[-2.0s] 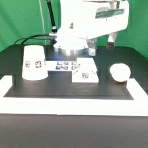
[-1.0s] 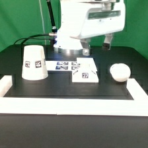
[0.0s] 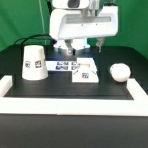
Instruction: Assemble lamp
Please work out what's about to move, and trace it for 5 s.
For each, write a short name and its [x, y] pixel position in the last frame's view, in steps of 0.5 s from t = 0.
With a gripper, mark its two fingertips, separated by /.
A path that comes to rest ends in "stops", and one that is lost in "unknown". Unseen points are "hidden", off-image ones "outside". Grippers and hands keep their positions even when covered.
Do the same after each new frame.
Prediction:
white lamp base: [85, 71] [85, 71] [85, 71] [85, 71] [85, 71] [85, 71] [85, 71] [87, 73] [89, 76] [94, 81] [96, 83]
gripper: [75, 55]/[95, 52] [73, 57]/[95, 55] [71, 57]/[93, 55] [74, 58]/[95, 58] [76, 61]/[98, 60] [75, 63]/[97, 62] [76, 64]/[95, 63] [78, 64]/[94, 63] [80, 68]/[97, 67] [86, 74]/[105, 73] [86, 75]/[105, 73]

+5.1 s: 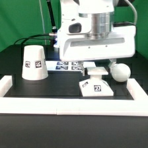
white lamp base: [96, 83] [107, 88] [118, 92] [120, 93] stops
gripper: [88, 75]/[107, 74] [103, 84]/[124, 82] [111, 86]/[133, 84] [110, 86]/[134, 84] [105, 78]/[132, 75] [107, 70]/[133, 69] [111, 70]/[136, 69] [113, 71]/[137, 70] [110, 69]/[133, 69] [111, 65]/[133, 66] [111, 67]/[133, 68]

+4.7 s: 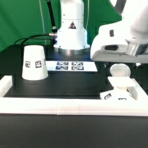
white lamp bulb: [120, 72] [120, 72] [120, 72] [120, 72] [119, 72] [118, 72] [118, 71] [118, 62] [118, 50] [117, 48] [118, 46]
gripper: [110, 66]/[133, 67] [113, 67]/[135, 68] [111, 70]/[133, 70] [110, 72]/[132, 72] [110, 73]/[131, 73] [109, 74]/[128, 74] [110, 74]/[127, 75] [107, 64]/[126, 63] [107, 49]/[127, 49] [105, 55]/[126, 54] [107, 47]/[129, 45]

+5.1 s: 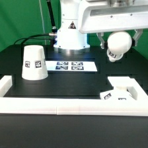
white lamp bulb: [119, 46] [114, 46] [114, 48] [115, 42] [120, 43] [123, 52] [125, 54] [124, 57] [124, 61] stops
gripper: [107, 47]/[130, 45] [103, 47]/[126, 44] [102, 46]/[126, 45] [104, 40]/[128, 38] [107, 41]/[133, 39] [112, 51]/[137, 49] [114, 50]/[138, 49] [113, 53]/[138, 51] [113, 58]/[137, 56] [111, 59]/[137, 58] [109, 59]/[138, 57]

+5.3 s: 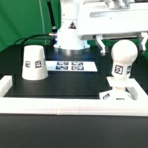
gripper: [109, 53]/[138, 52] [107, 51]/[136, 49] [108, 56]/[137, 53] [109, 57]/[137, 54] [110, 58]/[134, 55] [110, 58]/[135, 56] [113, 56]/[137, 58] [116, 56]/[138, 59] [113, 56]/[141, 58] [111, 58]/[141, 57] [112, 59]/[139, 56]

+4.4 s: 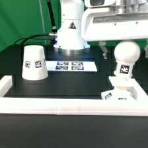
gripper: [111, 57]/[141, 57] [111, 59]/[138, 56] [114, 59]/[135, 56] [115, 59]/[134, 56] [113, 58]/[137, 57] [115, 57]/[138, 60] [118, 56]/[138, 60] [113, 57]/[142, 58] [112, 58]/[140, 57] [114, 59]/[137, 56] [117, 59]/[134, 56]

